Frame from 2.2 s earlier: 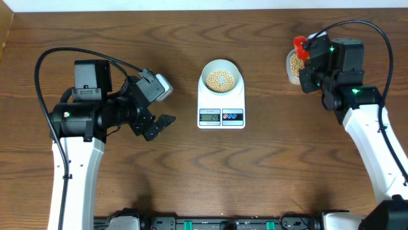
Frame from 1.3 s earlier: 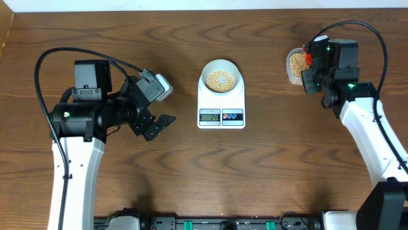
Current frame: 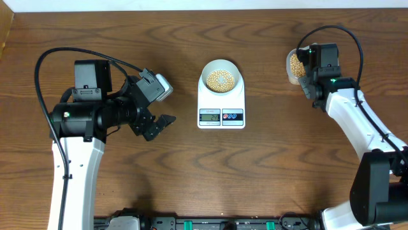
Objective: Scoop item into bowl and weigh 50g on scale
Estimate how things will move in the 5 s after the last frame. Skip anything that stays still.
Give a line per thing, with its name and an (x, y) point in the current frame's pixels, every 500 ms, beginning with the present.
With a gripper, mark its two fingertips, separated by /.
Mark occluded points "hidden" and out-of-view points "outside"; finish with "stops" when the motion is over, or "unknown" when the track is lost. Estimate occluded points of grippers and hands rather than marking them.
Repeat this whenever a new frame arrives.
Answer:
robot's right gripper: (320, 76)/(320, 76) (319, 79)/(319, 79) (312, 80)/(312, 80) (306, 81)/(306, 81) (305, 81)/(305, 81) (304, 81)/(304, 81) (304, 81)/(304, 81) (304, 81)/(304, 81) (301, 81)/(301, 81) (305, 81)/(305, 81) (314, 83)/(314, 83)

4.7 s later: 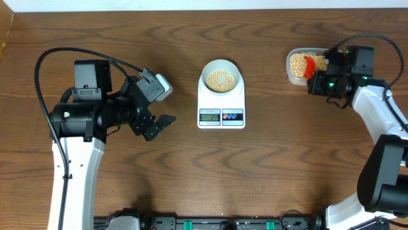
red measuring scoop: (309, 68) (314, 69) (319, 68) (318, 66) (316, 64) (314, 62) (295, 57) (265, 56) (244, 59) (237, 62) (234, 63)
robot's right gripper: (309, 82)/(309, 82) (317, 83)/(317, 83) (326, 81)/(326, 81) (325, 78)/(325, 78) (324, 78)/(324, 78) (322, 75)/(322, 75) (307, 69)/(307, 69) (274, 69)/(274, 69) (255, 73)/(255, 73) (248, 75)/(248, 75) (248, 76)/(248, 76)

